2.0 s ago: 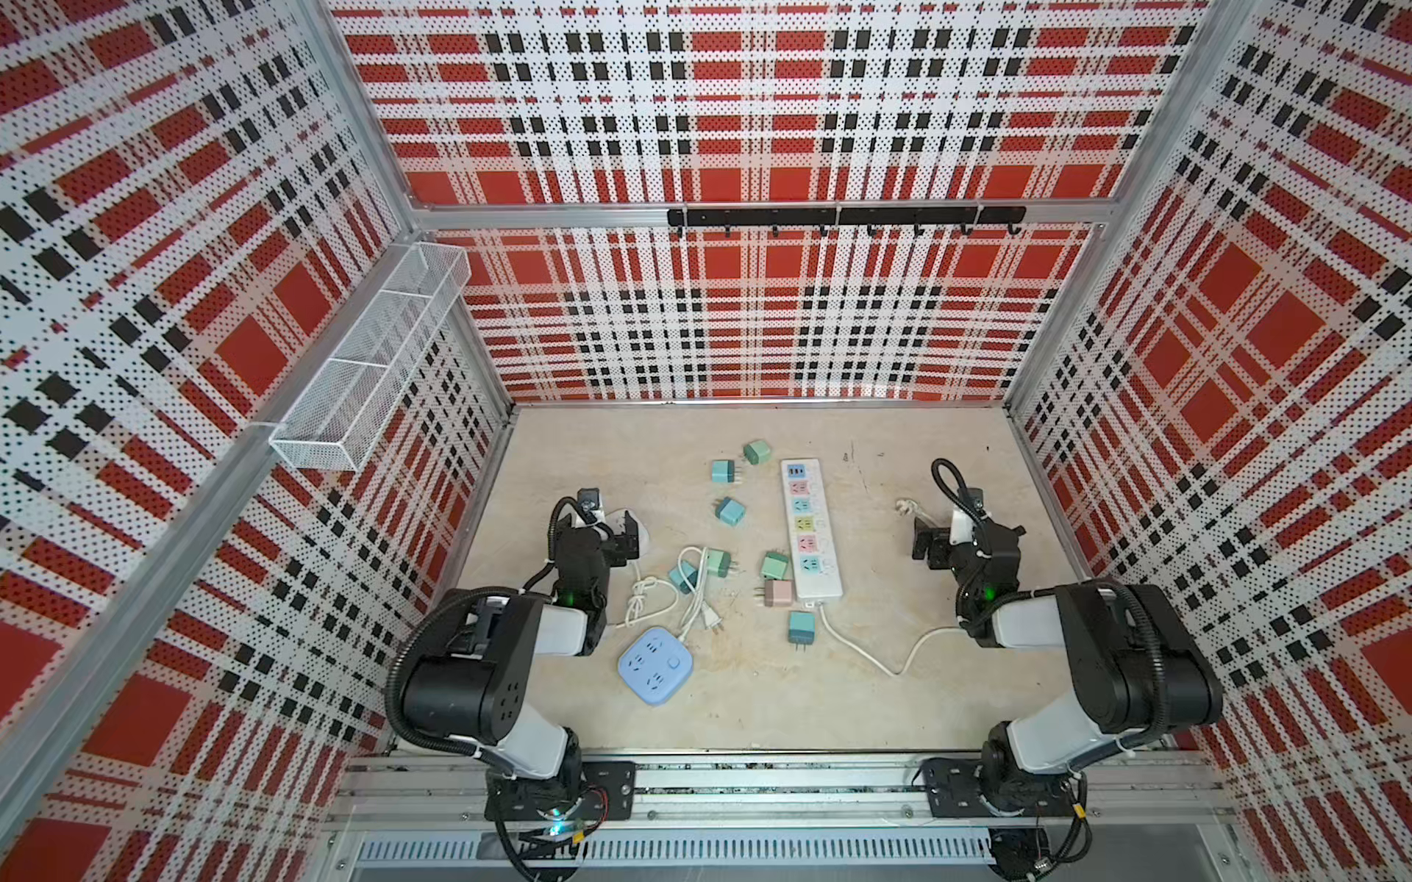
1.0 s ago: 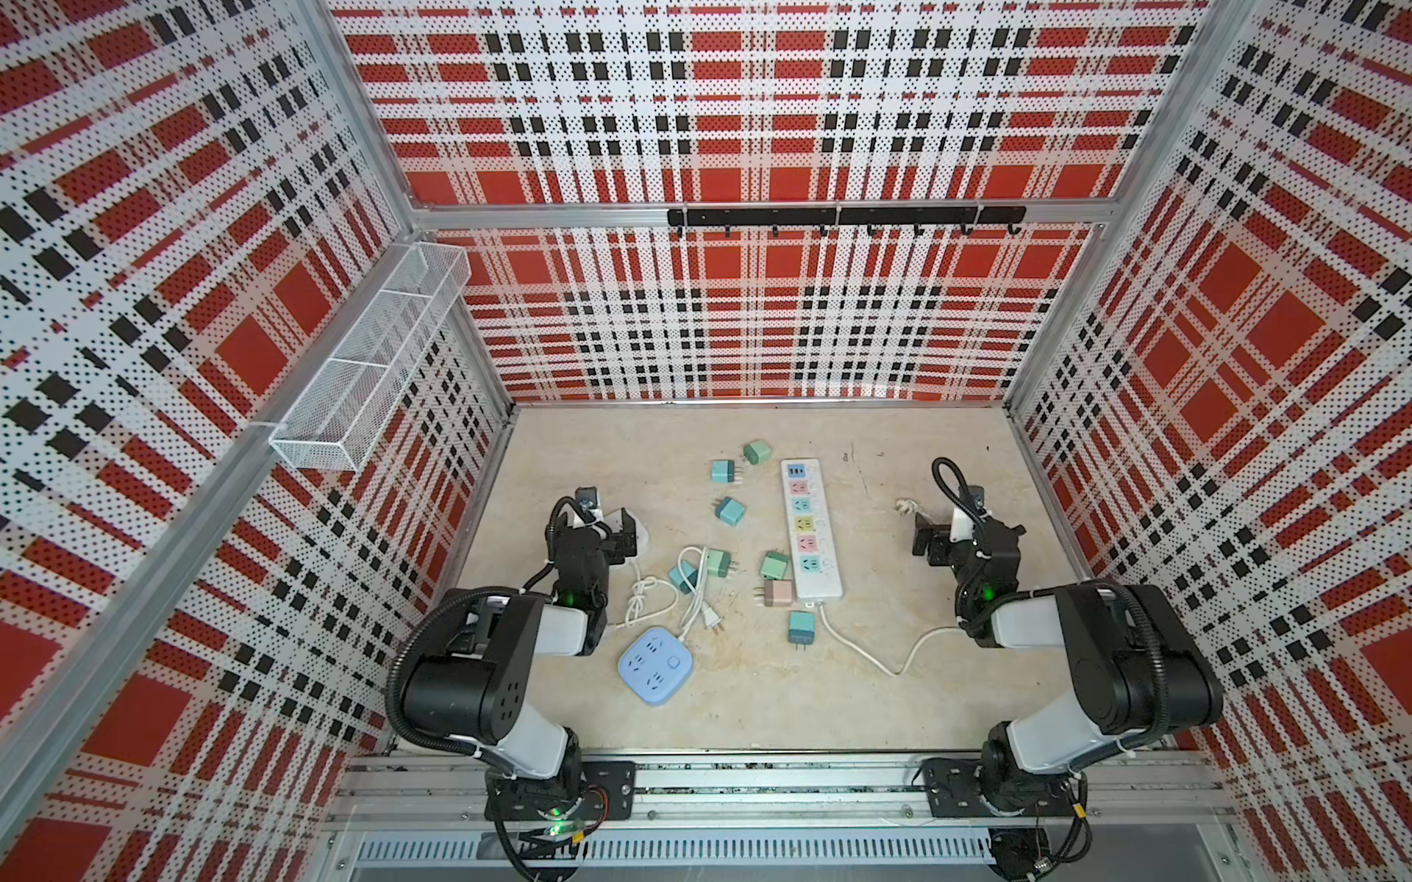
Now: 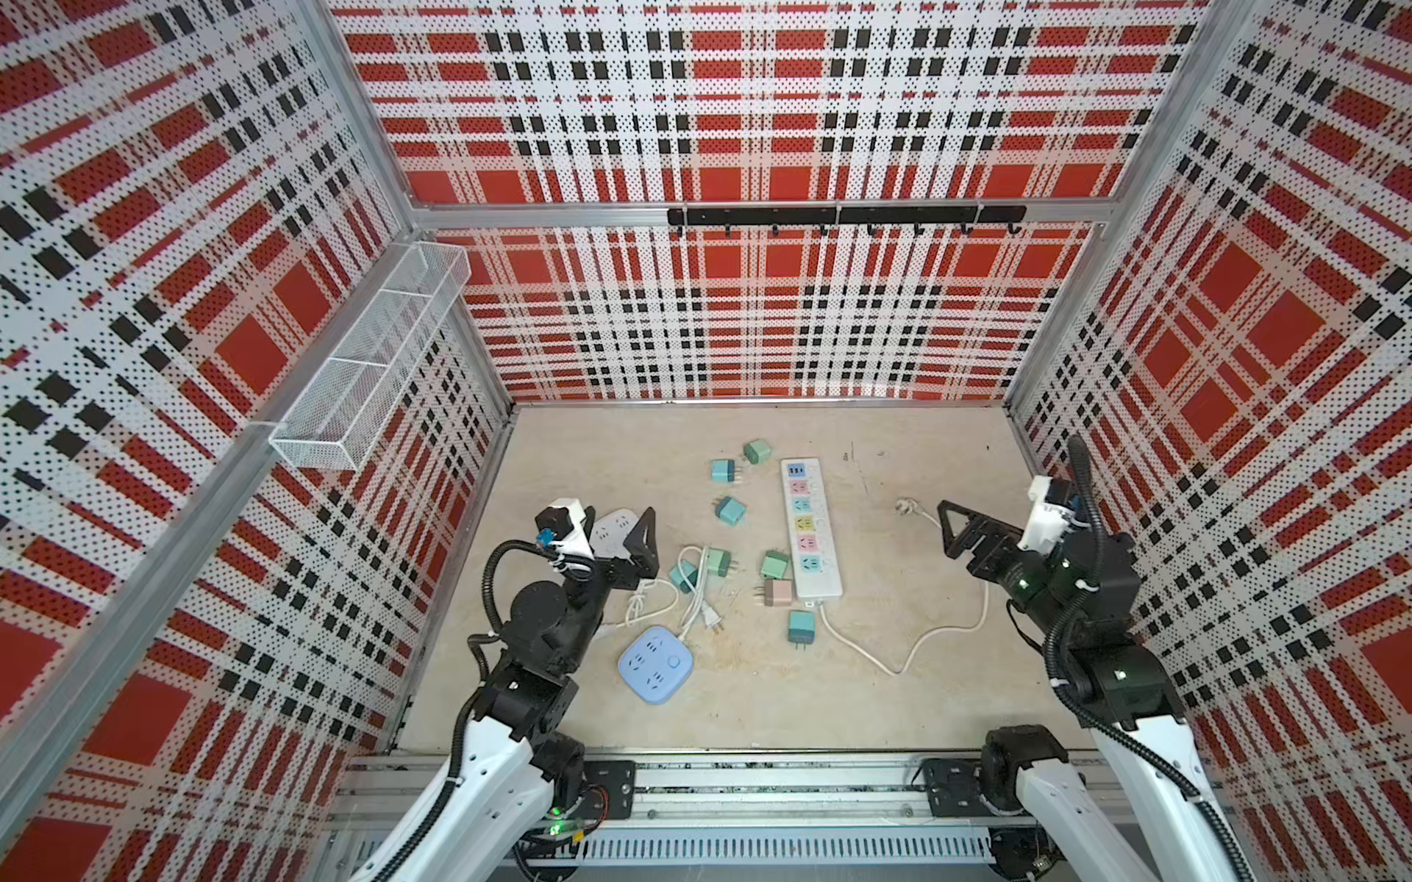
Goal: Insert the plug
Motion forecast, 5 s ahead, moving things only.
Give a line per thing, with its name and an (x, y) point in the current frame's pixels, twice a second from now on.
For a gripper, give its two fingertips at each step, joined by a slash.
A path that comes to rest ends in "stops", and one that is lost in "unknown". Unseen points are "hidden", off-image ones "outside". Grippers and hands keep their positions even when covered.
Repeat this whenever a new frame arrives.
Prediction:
left gripper: (574, 509)/(651, 509) (657, 480)/(720, 482) (741, 451)/(789, 454) (806, 433)/(845, 438) (801, 452)/(843, 461) (795, 464)/(837, 474) (789, 469)/(830, 478) (785, 464)/(826, 467) (782, 458)/(822, 456) (770, 470)/(803, 465) (697, 503)/(746, 505)
right gripper: (942, 503)/(1015, 509) (894, 538)/(953, 534) (846, 574)/(890, 558) (805, 600)/(839, 578) (797, 595)/(836, 578) (820, 592)/(858, 575) (843, 587)/(883, 572) (821, 588)/(863, 575) (799, 589)/(843, 577) (845, 591)/(885, 571) (847, 529)/(887, 523)

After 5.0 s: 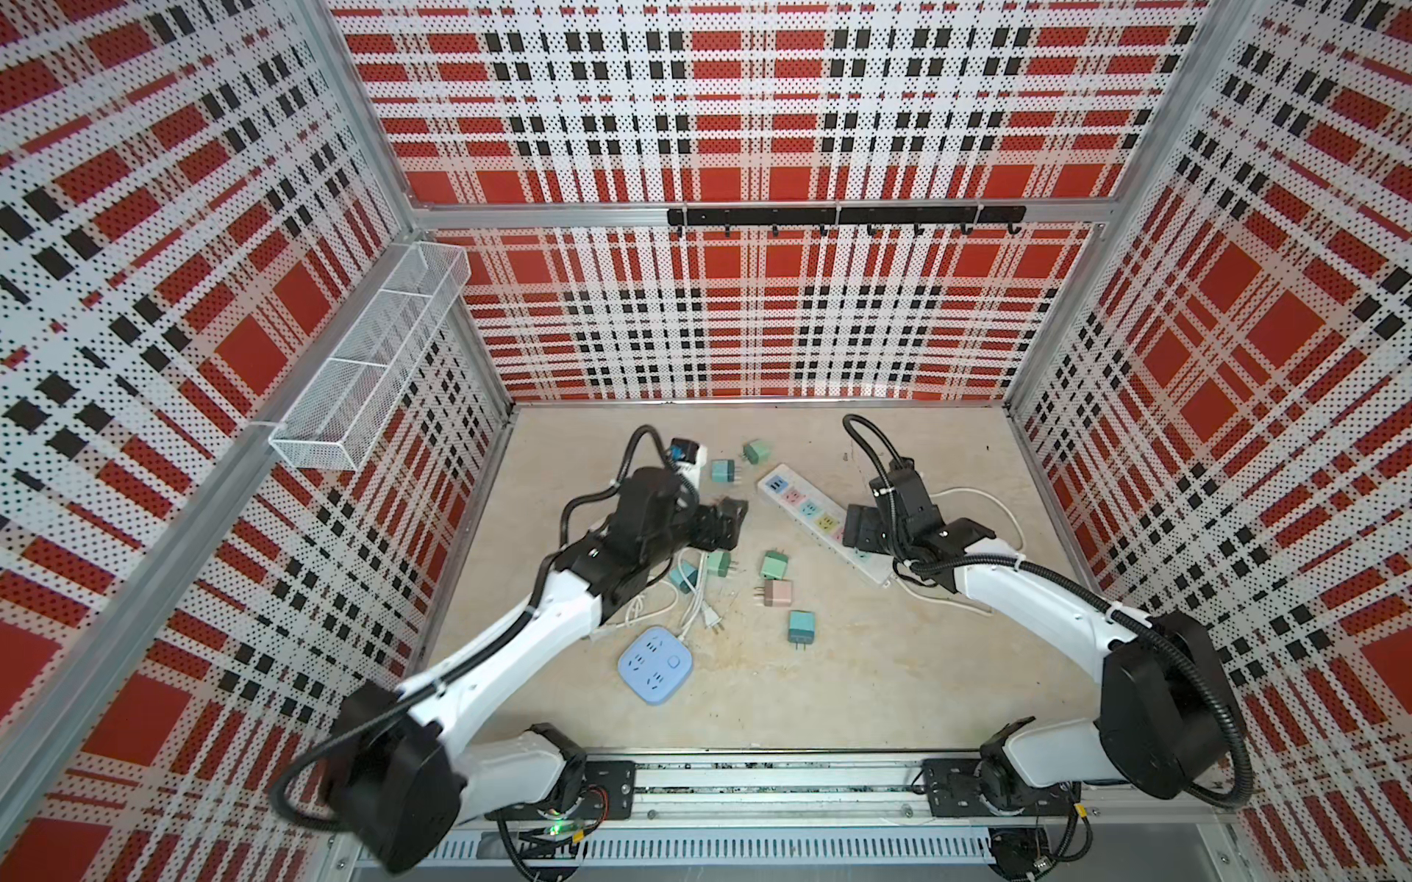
long white power strip: (830, 525) (830, 525) (830, 525) (830, 525) (823, 535) (816, 549) (815, 562) (816, 577) stops
pink cube plug: (777, 593) (777, 593) (777, 593) (777, 593) (777, 598) (777, 603) (775, 628) (773, 658) (770, 671) stops
green cube plug: (774, 564) (774, 564) (774, 564) (774, 564) (772, 570) (768, 576) (770, 600) (773, 628) (773, 640) stops
green cube plug: (717, 562) (717, 562) (717, 562) (717, 562) (717, 562) (717, 562) (716, 578) (715, 597) stops
left gripper: (697, 503)/(746, 505) (602, 562)/(655, 562) stops
right gripper: (847, 529)/(887, 523) (810, 470)/(849, 467) (806, 465)/(844, 466) (802, 460)/(839, 465) (785, 478)/(823, 483) (765, 502)/(805, 505) (767, 539)/(804, 534) (774, 579)/(808, 565) (778, 618)/(810, 595) (780, 656)/(810, 625) (772, 657)/(801, 627)

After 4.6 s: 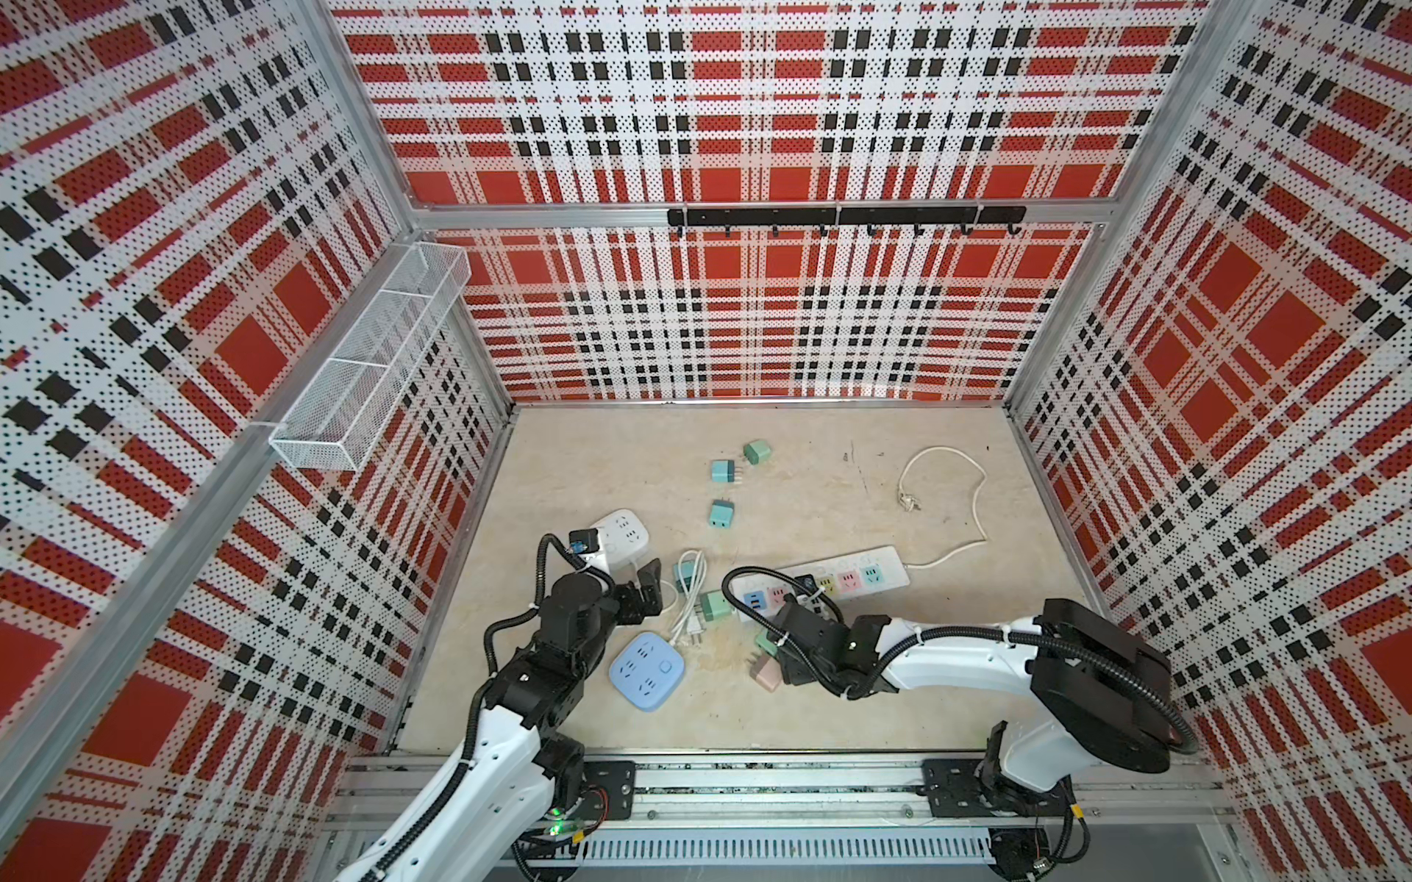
teal cube plug: hidden hidden hidden hidden hidden (803, 584) (785, 595) (783, 600) (780, 606) (777, 611) (771, 600)
left gripper: (604, 560)/(657, 560) (604, 560)/(659, 560) (601, 560)/(656, 559) (591, 558)/(648, 556) (587, 558)/(646, 556) (593, 560)/(655, 558) (673, 578)/(726, 595) (699, 584)/(747, 607) (726, 589)/(769, 619) (752, 595)/(790, 631) (754, 588)/(785, 614)
right gripper: (781, 664)/(810, 631) (770, 655)/(799, 626) (769, 649)/(796, 625) (783, 647)/(806, 626) (799, 620)/(823, 606) (792, 595)/(819, 580) (777, 606)/(799, 589) (774, 612)/(795, 592) (772, 618)/(791, 596) (770, 624)/(788, 600) (773, 628)/(800, 587)

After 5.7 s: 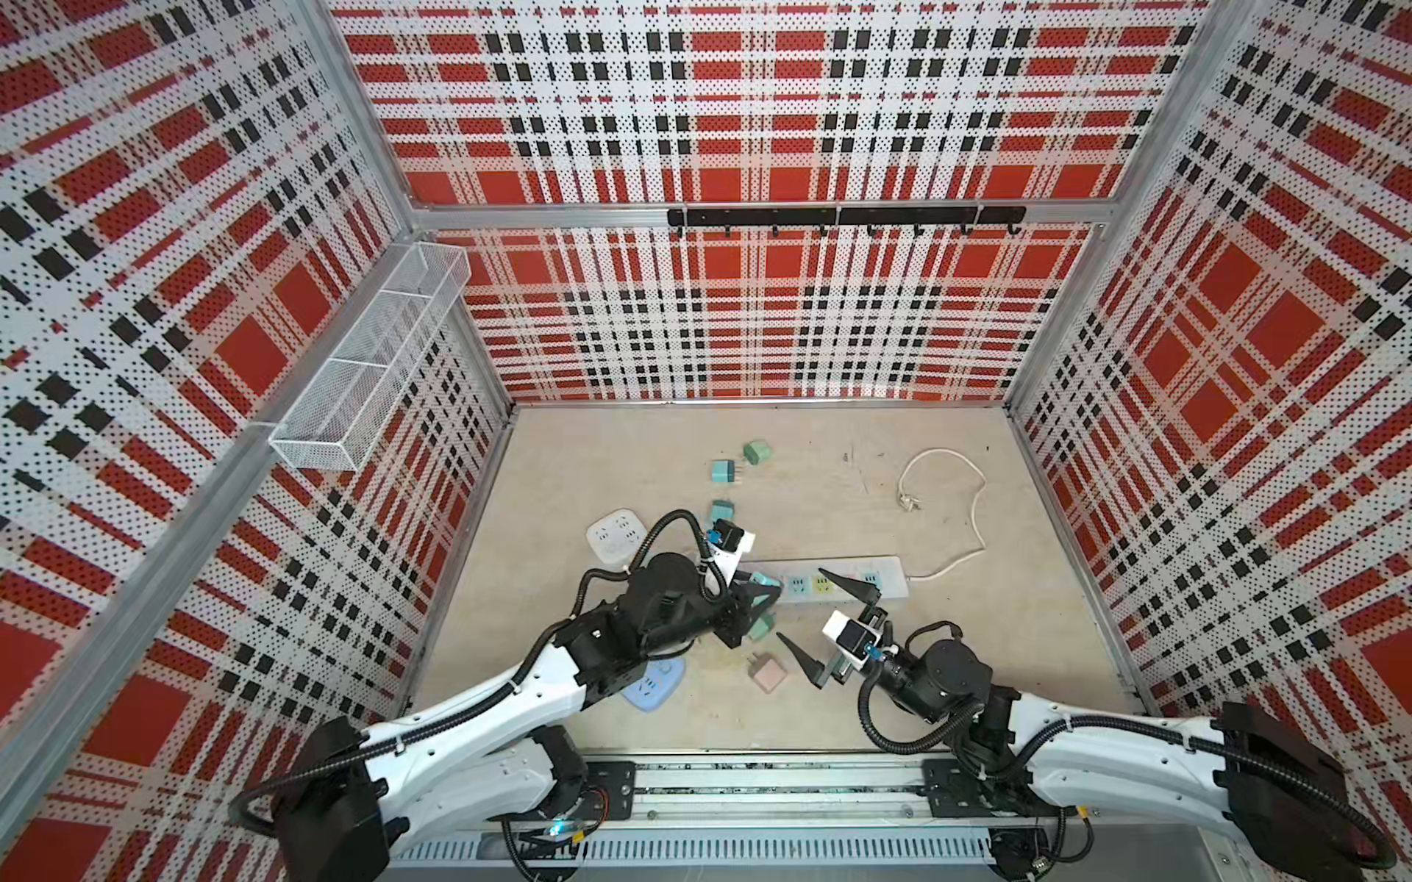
teal cube plug: (763, 584) (753, 537) (753, 508) (785, 503) hidden hidden hidden hidden hidden hidden (871, 571)
left gripper: (757, 578)/(779, 591) (743, 532)/(770, 540) (742, 505)/(770, 510) (774, 498)/(801, 505) (836, 541)/(847, 560) (864, 551)/(867, 574) stops
right gripper: (777, 633)/(819, 569) (901, 556)/(962, 552) (938, 544)/(989, 547) (902, 525)/(949, 536) (909, 536)/(953, 539) (927, 534)/(966, 543) (944, 533)/(978, 550) stops

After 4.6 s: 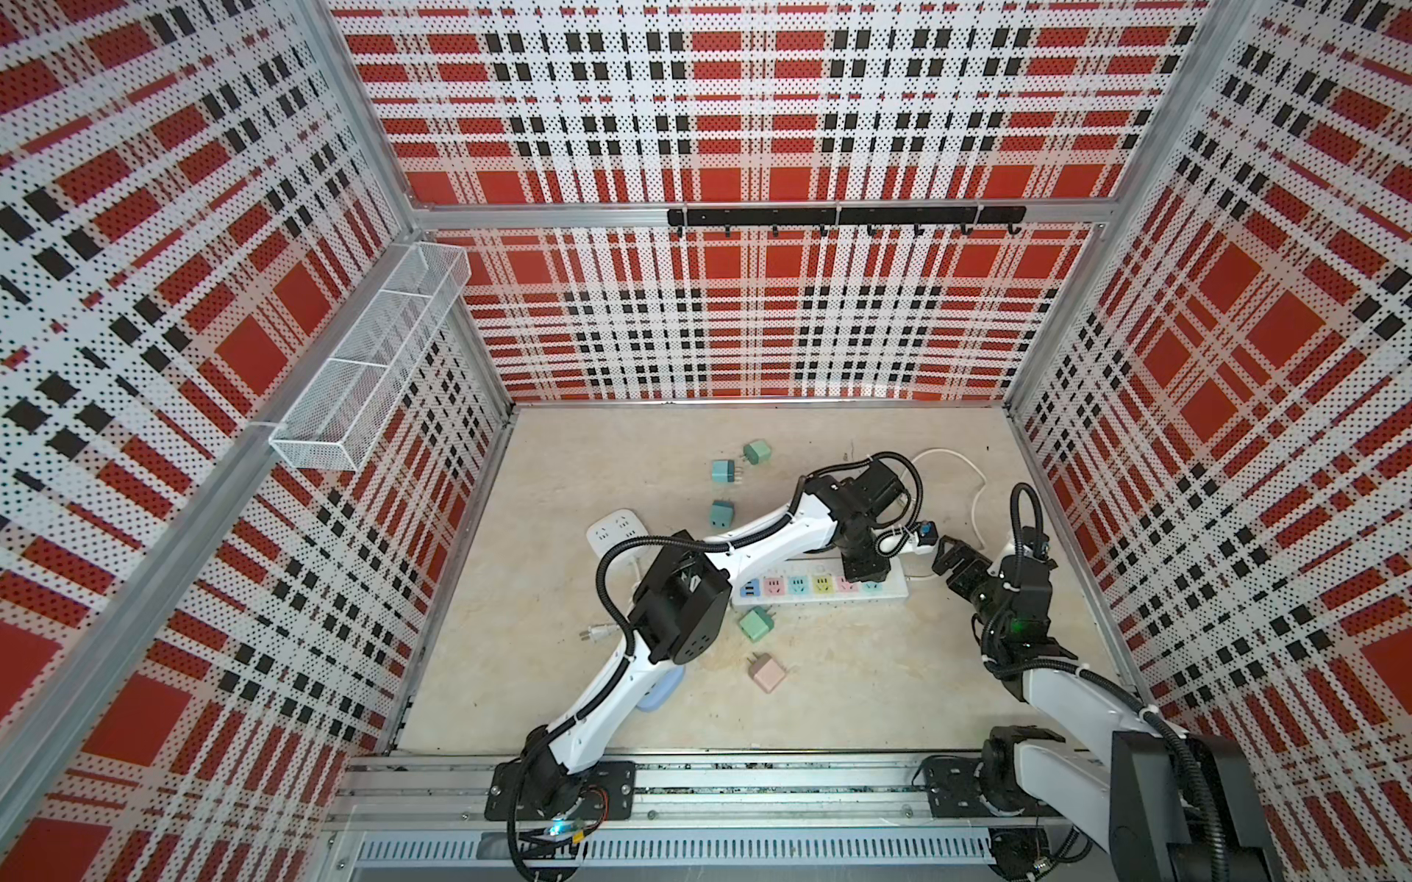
left gripper: (869, 560)/(871, 580) (869, 560)/(871, 580) (867, 560)/(869, 582) (867, 560)/(869, 582) (860, 550)/(872, 582) (852, 538)/(876, 582) (720, 562)/(762, 583) (589, 587)/(649, 584) (613, 585)/(670, 588) (622, 591)/(680, 595) (624, 591)/(680, 593)
right gripper: (942, 538)/(980, 553) (942, 538)/(980, 553) (940, 538)/(977, 553) (940, 538)/(977, 553) (939, 537)/(977, 552) (938, 536)/(977, 551) (921, 533)/(964, 545) (905, 529)/(951, 538) (894, 534)/(941, 541) (863, 549)/(911, 547) (777, 639)/(830, 617)

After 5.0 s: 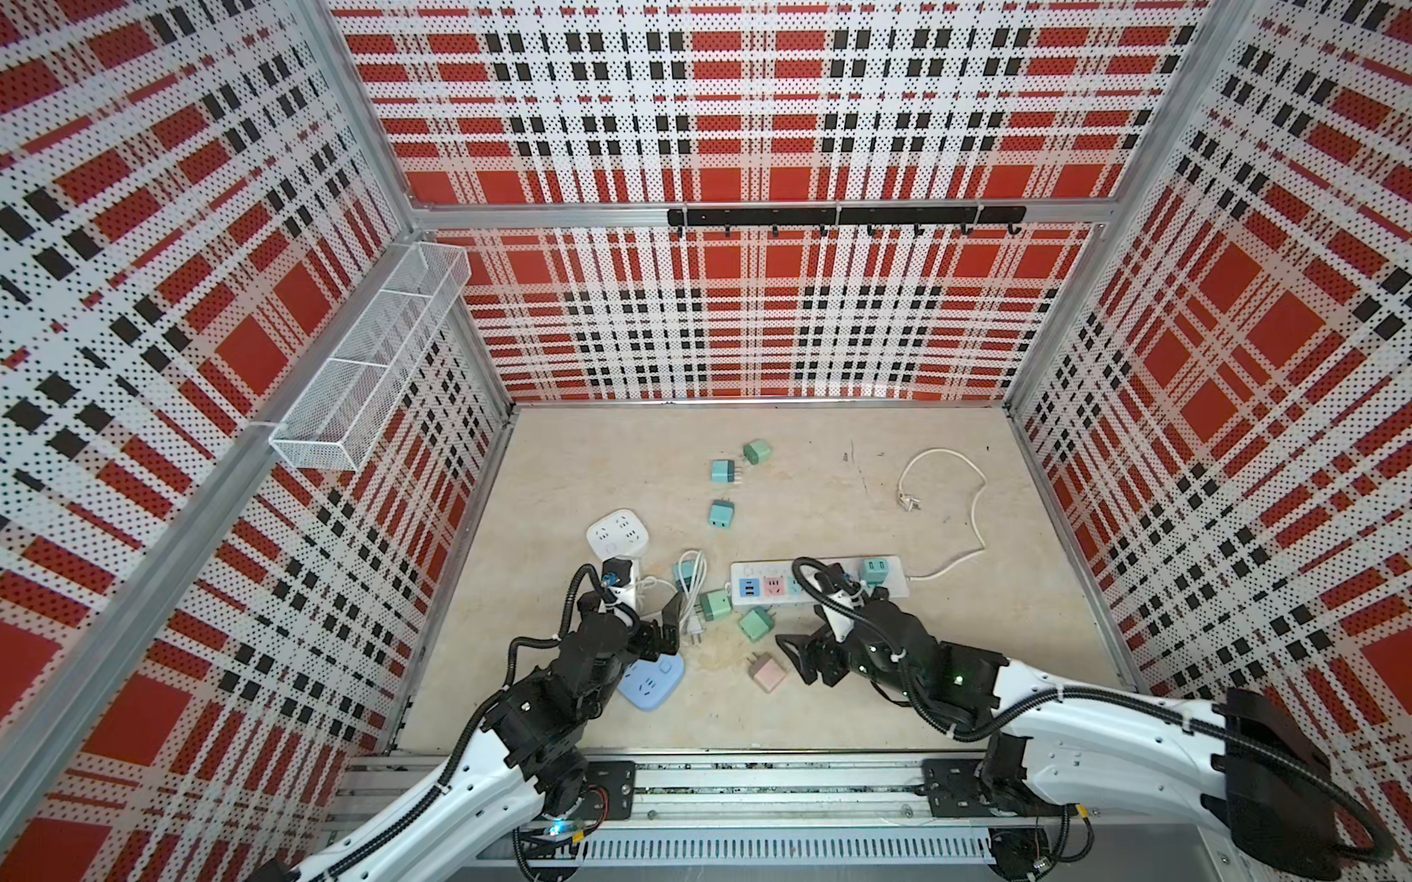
right gripper: (777, 639)/(830, 617) (755, 670)/(797, 644) (749, 679)/(785, 648) (744, 686)/(776, 653) (761, 692)/(787, 655) (769, 693)/(792, 656) (756, 690)/(781, 657) (742, 687)/(770, 659) (745, 676)/(772, 652) (759, 659)/(782, 639) (770, 646)/(790, 628)

